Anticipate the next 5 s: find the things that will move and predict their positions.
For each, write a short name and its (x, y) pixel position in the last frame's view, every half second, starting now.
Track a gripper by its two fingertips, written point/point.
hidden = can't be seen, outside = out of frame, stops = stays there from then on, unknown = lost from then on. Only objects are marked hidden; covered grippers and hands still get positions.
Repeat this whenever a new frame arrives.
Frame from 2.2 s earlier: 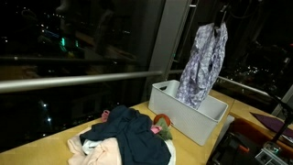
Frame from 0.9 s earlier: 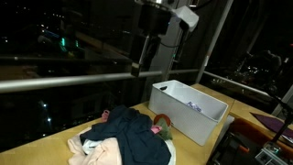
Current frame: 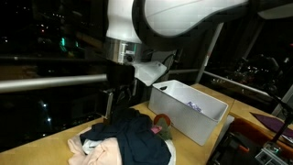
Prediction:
navy blue garment: (131, 136) (131, 136) (131, 136) (131, 137) (130, 138) (136, 125) (146, 105) (156, 84) (192, 55) (205, 57) (201, 82)
pink cloth: (131, 123) (131, 123) (131, 123) (130, 123) (130, 123) (139, 111) (153, 91) (168, 72) (203, 49) (216, 53) hidden
white garment: (147, 148) (147, 148) (147, 148) (147, 148) (147, 148) (145, 148) (142, 147) (139, 146) stops
gripper: (125, 107)/(109, 122) (131, 112)/(118, 126) (138, 120)/(128, 134) (135, 135)/(126, 148) (132, 138)/(127, 145) (118, 135)/(115, 137) (117, 101)/(117, 101) (155, 64)/(155, 64) (194, 37)/(194, 37) (207, 42)/(207, 42) (211, 51)/(211, 51)

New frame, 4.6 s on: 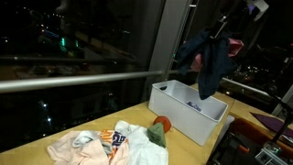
navy blue garment: (207, 59) (199, 88) (192, 113) stops
gripper: (208, 45)/(208, 45) (211, 51)/(211, 51) (211, 52)/(211, 52) (203, 49)/(203, 50) (166, 60)/(163, 63) (124, 81)/(113, 88) (100, 117)/(81, 134) (102, 133)/(83, 155) (108, 154)/outside (108, 160)/outside (99, 162)/outside

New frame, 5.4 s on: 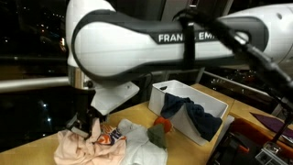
peach printed shirt: (90, 146) (92, 122) (114, 89) (142, 75) (167, 78) (192, 82) (228, 79) (226, 79) (205, 84) (195, 102) (195, 103)
white garment: (136, 145) (131, 146) stops
gripper: (91, 139)/(90, 141) (104, 86)/(103, 86) (124, 54)/(122, 54) (153, 48)/(152, 48) (181, 49)/(180, 49) (213, 51)/(212, 50) (248, 52)/(247, 52) (226, 54)/(226, 54) (213, 65)/(212, 65) (207, 67)/(201, 69) (196, 75)/(188, 81)

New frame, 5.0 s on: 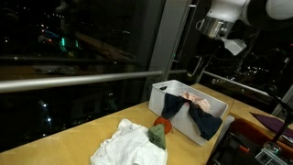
navy blue garment: (192, 114) (192, 114) (192, 114) (192, 114) (192, 114) (192, 114) (192, 115) (192, 115) (192, 114) (191, 109) (192, 99)
gripper: (196, 75)/(188, 81) (195, 96)/(188, 107) (207, 98)/(200, 111) (208, 104)/(202, 116) (203, 108)/(196, 120) (194, 107)/(187, 119) (193, 108)/(186, 120) (193, 113)/(189, 120) (194, 118)/(193, 119) (193, 104)/(193, 104) (213, 67)/(213, 67)

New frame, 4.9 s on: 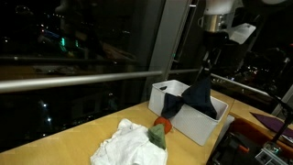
navy blue garment: (191, 99) (195, 97) (188, 101) stops
gripper: (207, 74)/(207, 74) (218, 65)/(218, 65) (214, 70)/(211, 73) (204, 65)/(198, 72) (187, 68)/(187, 78) (175, 75)/(182, 86) (166, 83)/(176, 92) (163, 95)/(174, 103) (165, 100)/(176, 108) (167, 105)/(176, 111) (169, 108)/(172, 110)

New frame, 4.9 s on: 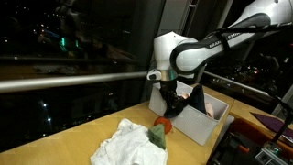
navy blue garment: (187, 103) (188, 100) (194, 99) (197, 100) stops
white garment: (130, 146) (130, 146) (130, 146) (130, 146) (130, 146) (130, 146) (130, 146) (130, 146) (130, 146) (130, 147) (123, 147)
gripper: (169, 108)/(173, 111) (171, 93)/(172, 94) (194, 80)/(195, 80) (199, 96)/(202, 98) (197, 90)/(204, 98) (186, 70)/(195, 82) (152, 83)/(157, 98) (125, 113)/(126, 132) (129, 130)/(129, 149) (131, 142)/(131, 161) (124, 143)/(123, 153)

